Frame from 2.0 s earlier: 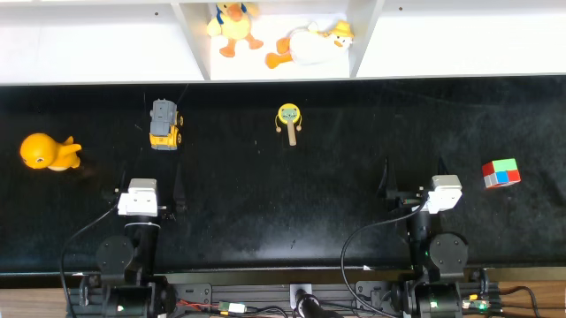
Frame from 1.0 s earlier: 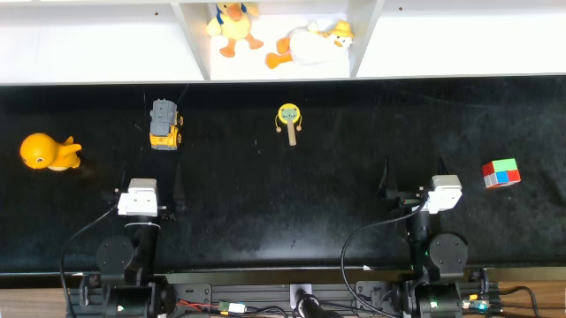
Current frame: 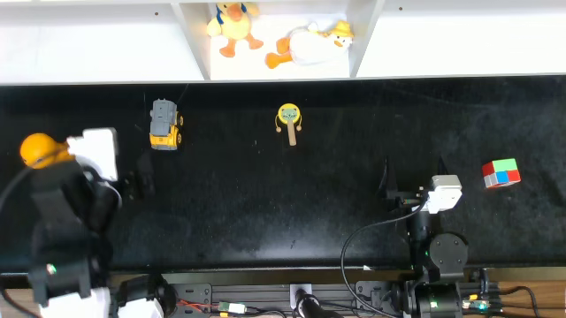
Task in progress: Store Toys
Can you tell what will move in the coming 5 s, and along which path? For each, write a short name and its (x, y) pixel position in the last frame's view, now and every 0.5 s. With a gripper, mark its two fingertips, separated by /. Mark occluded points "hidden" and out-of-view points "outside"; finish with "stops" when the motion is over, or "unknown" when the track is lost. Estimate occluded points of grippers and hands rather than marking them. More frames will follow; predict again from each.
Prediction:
orange dinosaur toy: (50, 152) (50, 152) (50, 152) (49, 152) (49, 152) (47, 124) (43, 100) (40, 78) (37, 56) (41, 51) (45, 52)
robot's left gripper: (96, 156)/(148, 153) (33, 172)/(85, 164) (7, 179)/(59, 169) (12, 161)/(61, 155) (30, 157)/(38, 155) (32, 134)/(34, 134) (6, 77)/(8, 77) (34, 63)/(36, 63) (17, 58)/(19, 58) (23, 56)/(26, 55) (28, 54)/(31, 53)

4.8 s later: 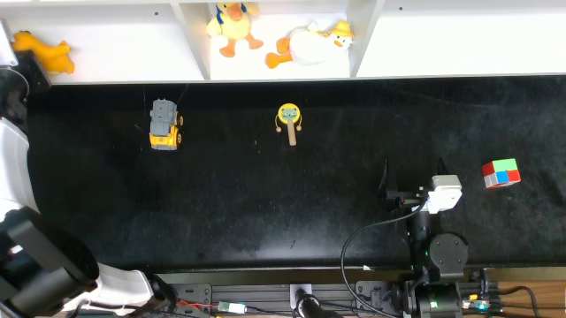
robot's left gripper: (26, 56)/(28, 56) (33, 49)/(36, 48) (22, 47)/(51, 40) (13, 48)/(60, 38) (13, 49)/(60, 38) (9, 49)/(57, 38) (10, 65)/(59, 52) (82, 149)/(128, 138) (138, 149)/(180, 145) (138, 135)/(179, 133) (136, 128)/(176, 127)

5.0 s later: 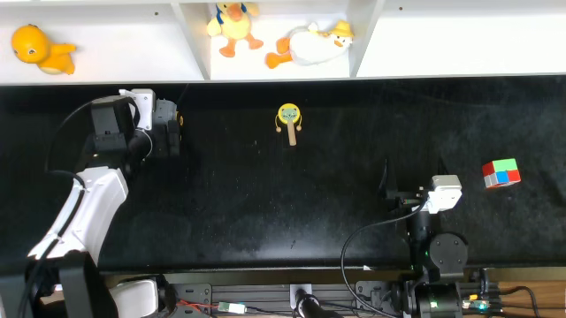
yellow and grey toy truck: (165, 125) (161, 123) (159, 126) (150, 95) (145, 63) (145, 51) stops
robot's left gripper: (136, 128)/(176, 127) (148, 123)/(166, 124) (146, 128)/(164, 129) (134, 111)/(153, 112) (133, 57)/(151, 58) (120, 51)/(165, 52) (111, 114)/(159, 114) (136, 153)/(185, 162) (134, 160)/(183, 166) stops
robot's right gripper: (390, 159)/(439, 157) (390, 159)/(439, 157) (390, 159)/(439, 157) (390, 159)/(439, 157) (390, 159)/(439, 157) (390, 159)/(439, 157) (390, 159)/(439, 157) (390, 159)/(439, 157) (390, 159)/(439, 157) (390, 159)/(439, 157) (380, 174)/(425, 180)

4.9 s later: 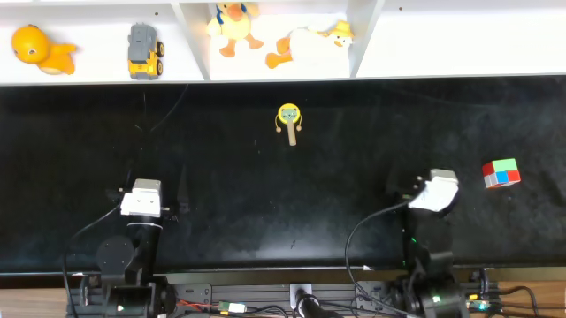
yellow rattle drum: (289, 123) (289, 123) (289, 123) hidden hidden hidden hidden hidden hidden (389, 42) (387, 42)
robot's right gripper: (391, 165)/(437, 172) (324, 174)/(370, 172) (274, 143)/(318, 140) (280, 130)/(321, 134) (275, 144)/(315, 144) (288, 141)/(305, 141) (298, 142)/(301, 142) (384, 159)/(388, 159) (413, 82)/(418, 81) (393, 65)/(396, 63) (373, 66)/(414, 57)

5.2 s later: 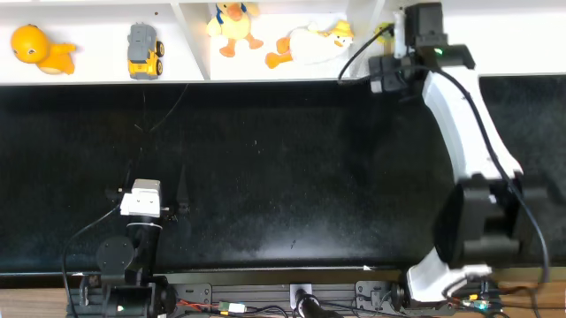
multicoloured puzzle cube: hidden (501, 173) (501, 173) (501, 173) (501, 173) (501, 173) (501, 173) (501, 173) (501, 173) (506, 138) (510, 104)
robot's right gripper: (383, 78)/(427, 70) (427, 199)/(479, 196) (427, 194)/(479, 187) (494, 210)/(549, 209) (504, 221)/(555, 220) (516, 209)/outside (485, 188)/(528, 184) (483, 176)/(526, 175) (482, 178)/(524, 177) (492, 176)/(513, 175) (487, 151)/(508, 149)

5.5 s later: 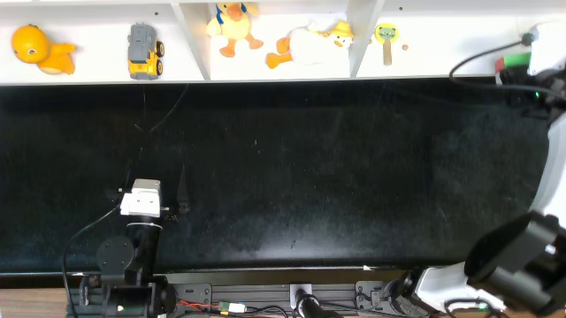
multicoloured puzzle cube: (515, 69) (503, 61) (492, 52) (483, 46) stops
robot's right gripper: (504, 74)/(529, 68) (481, 49)/(504, 43) (476, 49)/(499, 43) (466, 51)/(510, 42) (459, 69)/(505, 60) (444, 93)/(495, 86) (406, 149)/(455, 155) (407, 164)/(453, 174) (414, 154)/(462, 165) (413, 154)/(461, 164) (392, 158)/(442, 157)

